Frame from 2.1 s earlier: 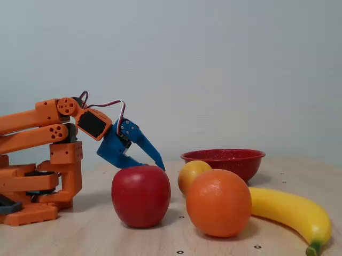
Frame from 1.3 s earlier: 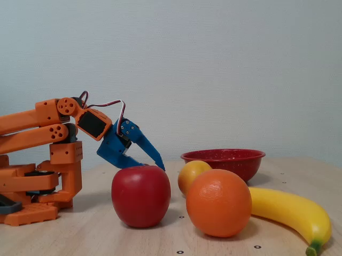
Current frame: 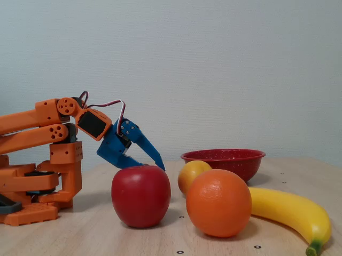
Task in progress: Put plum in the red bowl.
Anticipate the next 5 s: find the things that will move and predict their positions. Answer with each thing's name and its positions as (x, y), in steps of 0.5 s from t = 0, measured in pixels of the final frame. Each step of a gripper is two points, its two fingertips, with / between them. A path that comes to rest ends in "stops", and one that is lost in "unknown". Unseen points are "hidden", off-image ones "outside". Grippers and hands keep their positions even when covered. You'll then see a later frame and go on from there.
gripper: (157, 198)/(157, 198) (157, 198)/(157, 198) (150, 193)/(150, 193) (149, 162)/(149, 162) (143, 154)/(143, 154) (131, 158)/(137, 153) (118, 158)/(136, 151) (119, 167)/(132, 163) (134, 176)/(147, 171) (133, 185)/(145, 181) (135, 192)/(148, 187)

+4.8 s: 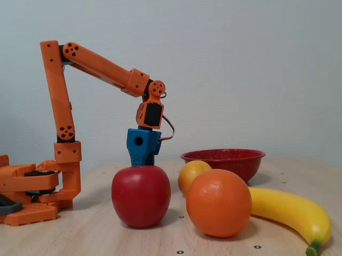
dark purple plum: hidden hidden hidden hidden hidden hidden hidden hidden (153, 140) (180, 126) (206, 122)
gripper: (134, 190)/(147, 185) (139, 192)/(151, 188) (139, 192)/(151, 188) (138, 192)/(149, 187) (138, 193)/(147, 189) (138, 194)/(146, 190) (139, 193)/(145, 189) (137, 184)/(142, 181) (146, 152)/(155, 149) (183, 130)/(188, 120) (204, 141)/(216, 126)

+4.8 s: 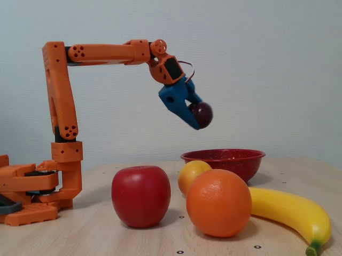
dark purple plum: (199, 115) (216, 133) (225, 149) (225, 160) (228, 163) stops
gripper: (198, 129)/(207, 115) (218, 146)/(232, 131) (218, 165)/(234, 152) (217, 171)/(231, 158) (214, 171)/(232, 156) (228, 157)/(246, 141) (222, 130)/(232, 119) (211, 122)/(211, 122) (193, 115)/(193, 115) (167, 124)/(167, 124) (155, 141)/(155, 141)

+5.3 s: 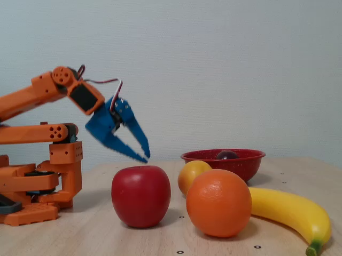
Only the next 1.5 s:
gripper: (147, 162)/(147, 162) (158, 186)/(158, 186) (158, 197)/(158, 197) (157, 198)/(157, 198)

